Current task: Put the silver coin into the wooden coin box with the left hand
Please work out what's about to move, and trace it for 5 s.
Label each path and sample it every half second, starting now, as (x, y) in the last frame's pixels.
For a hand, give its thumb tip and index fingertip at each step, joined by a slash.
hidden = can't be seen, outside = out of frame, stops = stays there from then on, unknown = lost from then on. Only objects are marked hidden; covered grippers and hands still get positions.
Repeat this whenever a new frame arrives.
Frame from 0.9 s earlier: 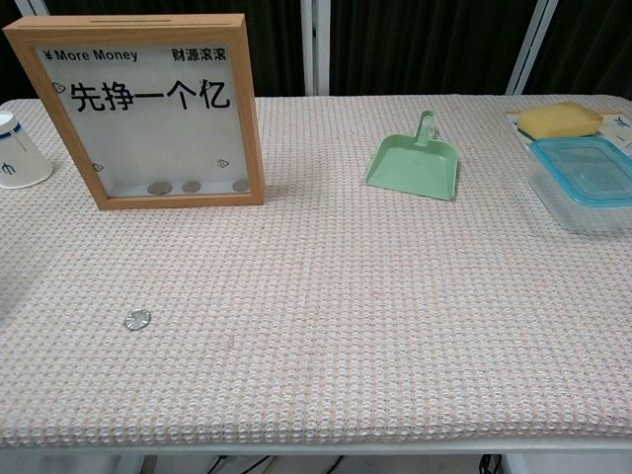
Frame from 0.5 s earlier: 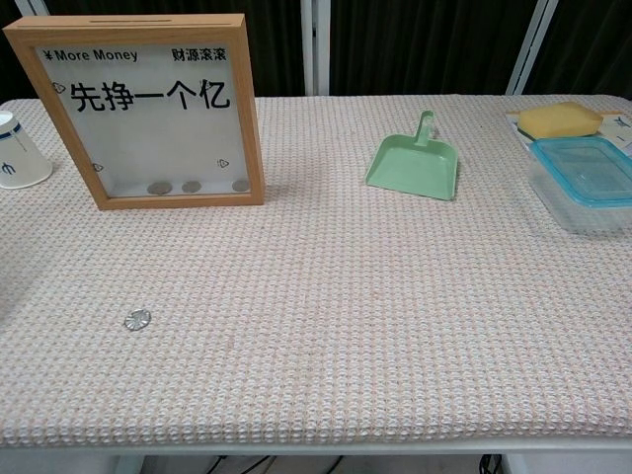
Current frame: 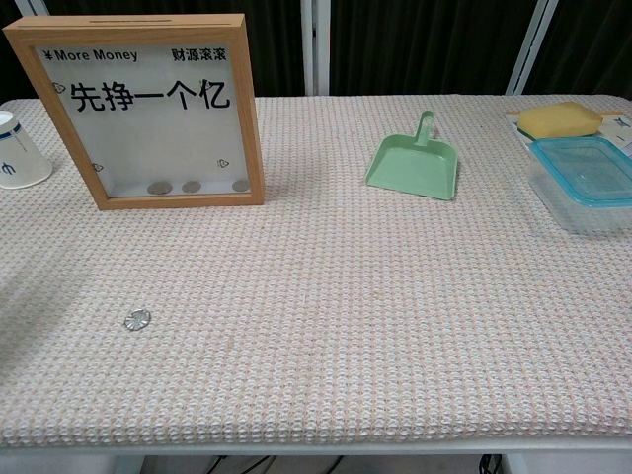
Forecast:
silver coin: (137, 320) (137, 320) (137, 320) (137, 320) (137, 320) (137, 320) (136, 319) (135, 319) (137, 311) (131, 303) (41, 234)
left robot hand: outside (0, 351)/(64, 240) (77, 361)/(123, 284) (114, 350)/(146, 303) (116, 344)/(143, 315) (120, 339)/(144, 315) (129, 331)/(146, 317) (135, 325)/(140, 305) (136, 313)/(137, 306) (130, 306)/(130, 299) (38, 237)/(36, 228)

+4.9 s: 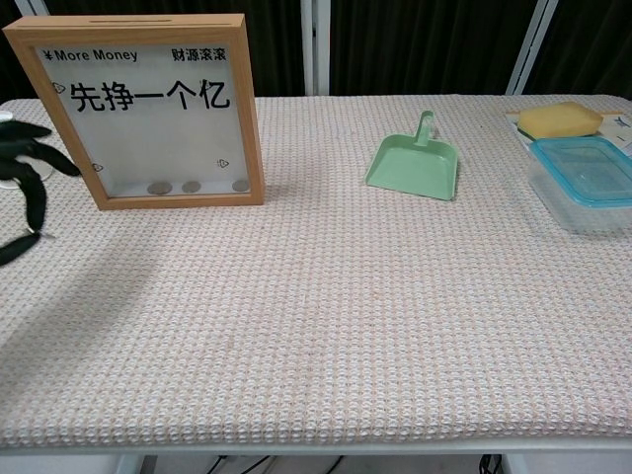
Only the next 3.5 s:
silver coin: (41, 234) hidden hidden hidden (111, 2) (116, 8) (116, 13) (166, 185)
left robot hand: (38, 237)/(36, 228) outside outside outside (101, 4)/(104, 0) (108, 10)/(111, 3) stops

